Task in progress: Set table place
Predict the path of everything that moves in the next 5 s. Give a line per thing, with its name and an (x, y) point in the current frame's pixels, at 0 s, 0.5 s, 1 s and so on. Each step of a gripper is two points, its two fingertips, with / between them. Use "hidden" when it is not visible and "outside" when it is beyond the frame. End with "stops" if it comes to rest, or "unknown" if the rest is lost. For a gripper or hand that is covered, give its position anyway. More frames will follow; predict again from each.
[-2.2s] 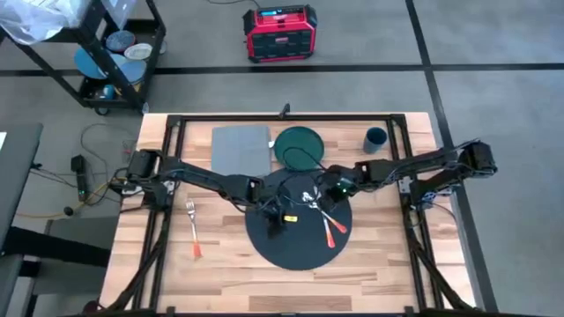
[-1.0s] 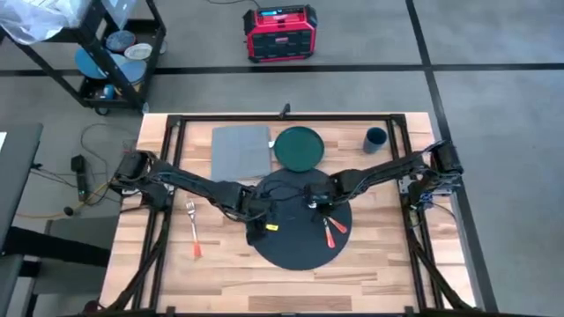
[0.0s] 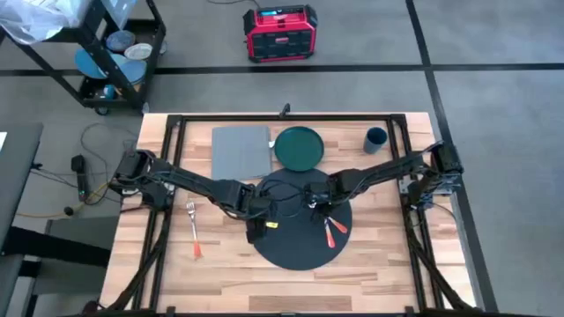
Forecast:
spoon with orange handle: (325, 213) (325, 213) (325, 213) (325, 213) (326, 213) (328, 212) (329, 211) (329, 210) (329, 210) (328, 207) (329, 200)
right gripper: (313, 218)/(323, 221) (313, 218)/(323, 220) (313, 218)/(323, 220) (313, 218)/(323, 220) (312, 220)/(323, 221) (313, 219)/(324, 220) (314, 215)/(324, 216) (314, 213)/(324, 215) (317, 214)/(325, 216) (321, 214)/(326, 216) (324, 208)/(329, 211)

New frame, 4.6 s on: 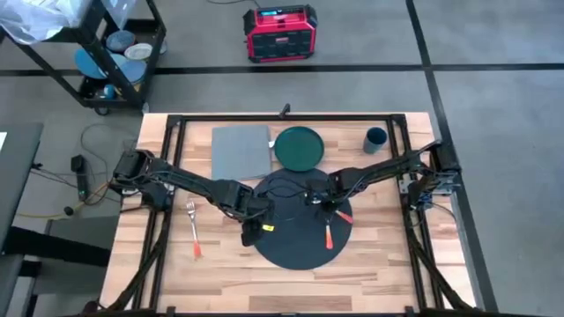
left gripper: (246, 244)/(250, 244) (247, 244)/(251, 244) (257, 238)/(262, 238) (262, 238)/(266, 238) (262, 238)/(266, 238) (262, 238)/(266, 238) (262, 233)/(267, 233) (263, 229)/(267, 229) (266, 207)/(271, 206) (270, 184)/(276, 183) (272, 166)/(280, 164)
right gripper: (322, 214)/(326, 217) (325, 207)/(330, 210) (331, 204)/(336, 206) (331, 208)/(336, 209) (333, 208)/(337, 209) (333, 210)/(339, 210) (328, 211)/(337, 214) (323, 213)/(335, 217) (334, 197)/(344, 201) (345, 180)/(354, 185) (353, 167)/(361, 173)

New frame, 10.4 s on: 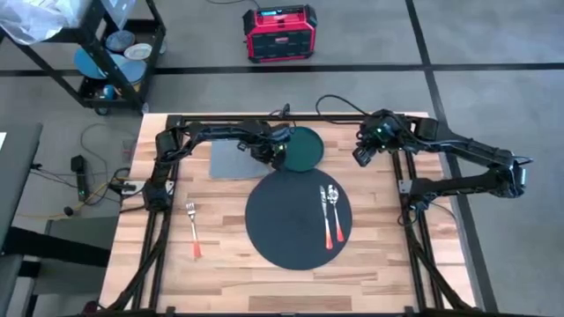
gray cloth napkin: (240, 151) (239, 151) (233, 151) (228, 151) (220, 152) (216, 152) stops
left gripper: (274, 167)/(278, 168) (271, 163)/(274, 164) (260, 160)/(263, 161) (249, 159)/(253, 160) (233, 155)/(236, 156) (222, 157)/(225, 158) (217, 158)/(220, 159) (218, 165)/(226, 167) (216, 172)/(226, 175) (214, 166)/(224, 168) (208, 171)/(217, 173)

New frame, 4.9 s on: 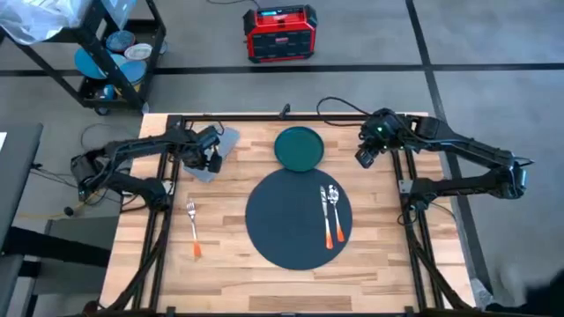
gray cloth napkin: (211, 153) (212, 154) (213, 154) (215, 156) (219, 163) (227, 168) stops
fork with orange handle: (194, 229) (194, 229) (194, 229) (194, 229) (194, 229) (194, 229) (194, 229) (194, 229) (194, 229) (199, 218) (205, 207)
left gripper: (207, 170)/(217, 173) (211, 173)/(219, 175) (215, 176)/(221, 177) (220, 180)/(224, 181) (228, 188)/(232, 189) (235, 191)/(242, 192) (214, 210)/(225, 210) (203, 221)/(214, 220) (191, 232)/(203, 230) (197, 219)/(206, 218) (203, 207)/(210, 206)

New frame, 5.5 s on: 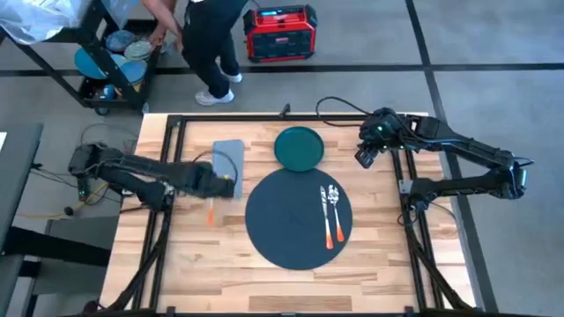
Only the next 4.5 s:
fork with orange handle: (211, 196) (218, 169) (227, 168) stops
left gripper: (209, 195)/(213, 195) (216, 165)/(221, 165) (226, 163)/(230, 163) (225, 164)/(230, 164) (224, 162)/(232, 162) (224, 165)/(235, 165) (226, 183)/(236, 183) (227, 202)/(237, 201) (227, 213)/(236, 212) (225, 215)/(234, 214)

